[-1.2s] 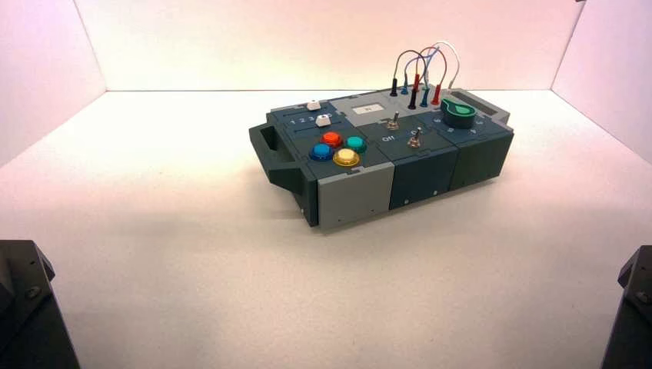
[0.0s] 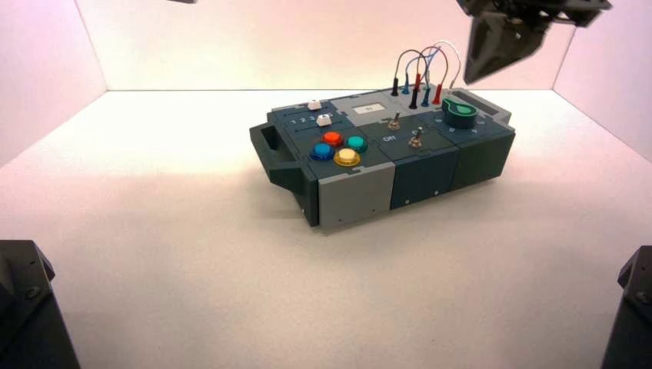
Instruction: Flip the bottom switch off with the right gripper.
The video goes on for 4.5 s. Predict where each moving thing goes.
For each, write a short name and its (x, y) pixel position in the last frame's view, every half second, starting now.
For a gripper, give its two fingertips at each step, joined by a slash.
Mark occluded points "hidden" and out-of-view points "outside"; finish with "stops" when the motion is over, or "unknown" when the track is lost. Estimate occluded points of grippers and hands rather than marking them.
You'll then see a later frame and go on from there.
right gripper: (465, 83)/(469, 84) (457, 88)/(461, 89) (449, 93)/(453, 94) (441, 100)/(445, 101) (430, 118)/(434, 119) (428, 136)/(432, 137) (422, 136)/(426, 137) (420, 137)/(424, 138) (418, 137)/(422, 138) (414, 139)/(418, 140)

